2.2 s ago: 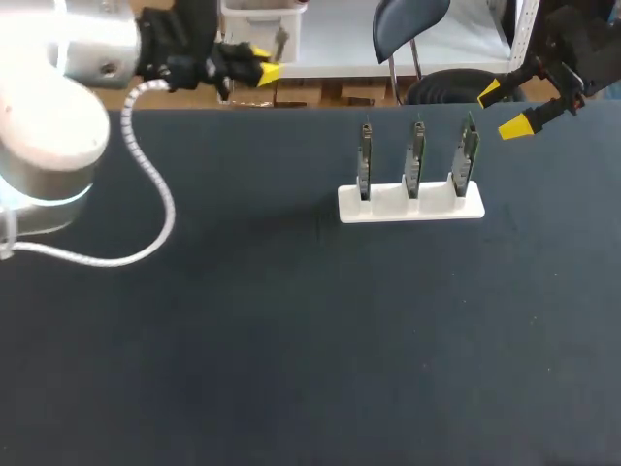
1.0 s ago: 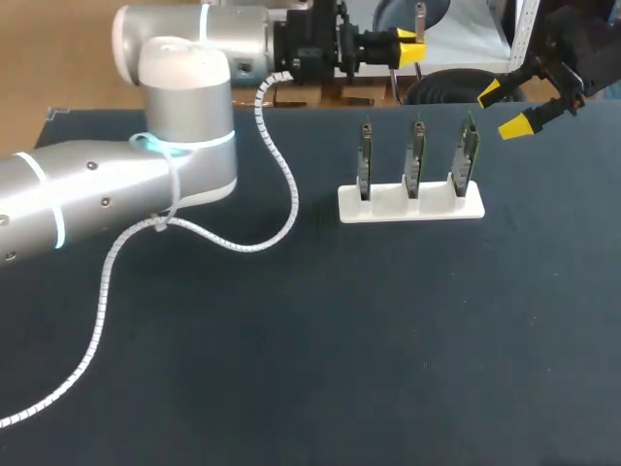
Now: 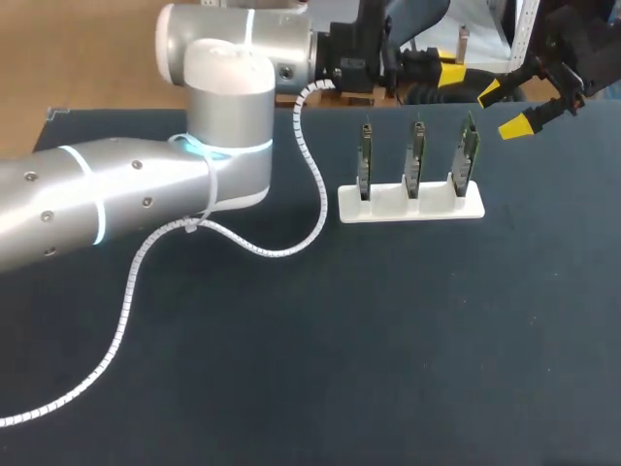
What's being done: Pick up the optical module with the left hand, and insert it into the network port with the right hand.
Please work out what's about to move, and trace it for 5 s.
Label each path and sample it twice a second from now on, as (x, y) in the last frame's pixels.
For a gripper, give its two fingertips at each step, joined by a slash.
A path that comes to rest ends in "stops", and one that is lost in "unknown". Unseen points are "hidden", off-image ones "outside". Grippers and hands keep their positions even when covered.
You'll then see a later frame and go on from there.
small silver optical module: (462, 47) (469, 53) (476, 59) (483, 65) (483, 70) (482, 72) (483, 74) (482, 76) stops
robot's left gripper: (461, 67)/(462, 71) (466, 74)/(468, 78) (476, 81)/(478, 85) (480, 85)/(482, 90) (480, 92)/(482, 96) (479, 94)/(481, 98) (479, 95)/(482, 99) (478, 97)/(480, 101) stops

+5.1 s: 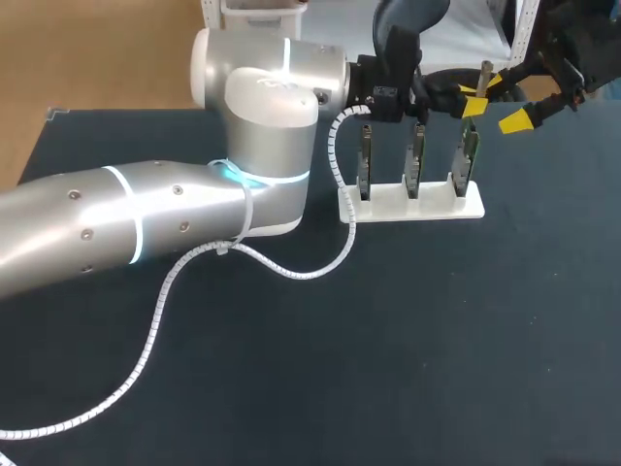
robot's left gripper: (480, 101)/(482, 105) (480, 101)/(482, 105) (480, 101)/(482, 105) (480, 101)/(482, 105) (480, 101)/(482, 105) (480, 101)/(482, 105) (480, 101)/(482, 105) (479, 101)/(482, 105) (473, 93)/(487, 117) (461, 101)/(474, 129) (457, 109)/(471, 140)
robot's right gripper: (500, 127)/(483, 98) (501, 97)/(488, 68) (503, 85)/(485, 54) (495, 85)/(475, 54) (492, 87)/(471, 57) (489, 83)/(470, 54) (484, 79)/(472, 59) (480, 73)/(477, 68) stops

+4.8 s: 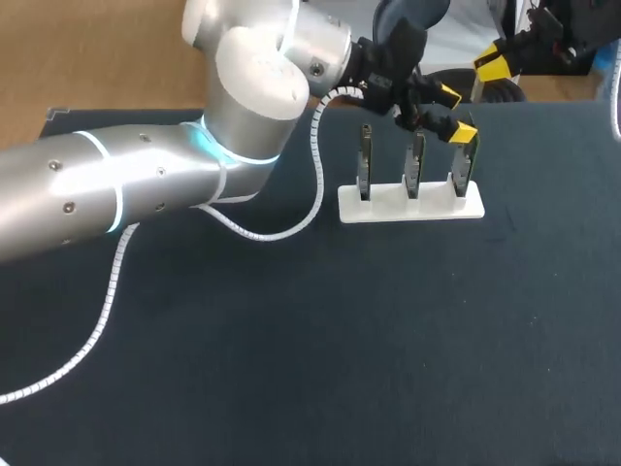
small silver optical module: (478, 83) (476, 81) (477, 81) (478, 81) (479, 84) (480, 93) (479, 102) (479, 106) (477, 108) stops
robot's left gripper: (457, 104)/(470, 134) (453, 109)/(467, 140) (456, 111)/(469, 145) (454, 112)/(466, 147) stops
robot's right gripper: (478, 73)/(475, 69) (475, 72)/(472, 67) (476, 71)/(473, 66) (476, 71)/(473, 67) (477, 74)/(474, 69) (479, 85)/(475, 80) (479, 96)/(476, 91) (478, 100)/(475, 94) (476, 102)/(473, 97) stops

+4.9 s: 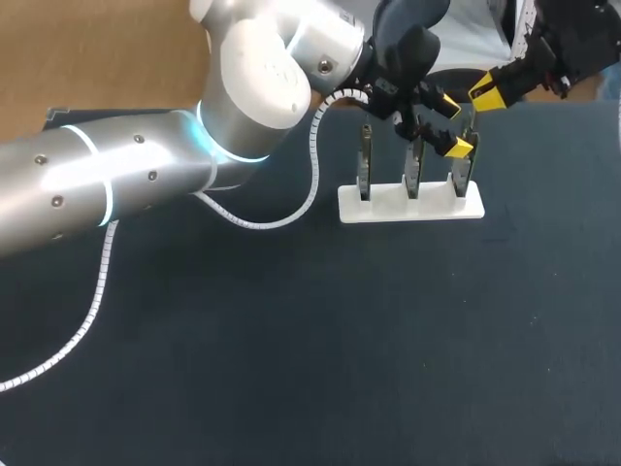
robot's right gripper: (474, 104)/(472, 98) (474, 104)/(472, 98) (475, 101)/(473, 96) (474, 105)/(472, 99) (474, 101)/(472, 95) (474, 105)/(472, 99) (473, 103)/(471, 97) (474, 104)/(472, 98) (473, 107)/(470, 100) (474, 115)/(471, 105) (485, 110)/(474, 75)

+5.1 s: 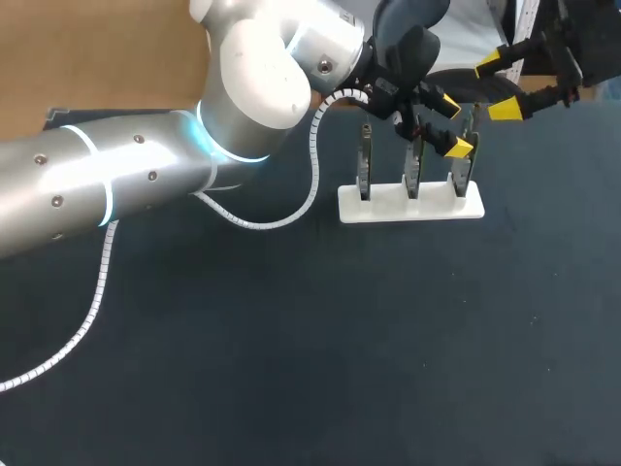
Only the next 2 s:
small silver optical module: (473, 119) (473, 119) (473, 120) (472, 123) (470, 132)
robot's right gripper: (489, 111)/(477, 73) (487, 100)/(479, 79) (478, 92)/(478, 92) (474, 102)/(474, 102) (473, 115)/(473, 115)

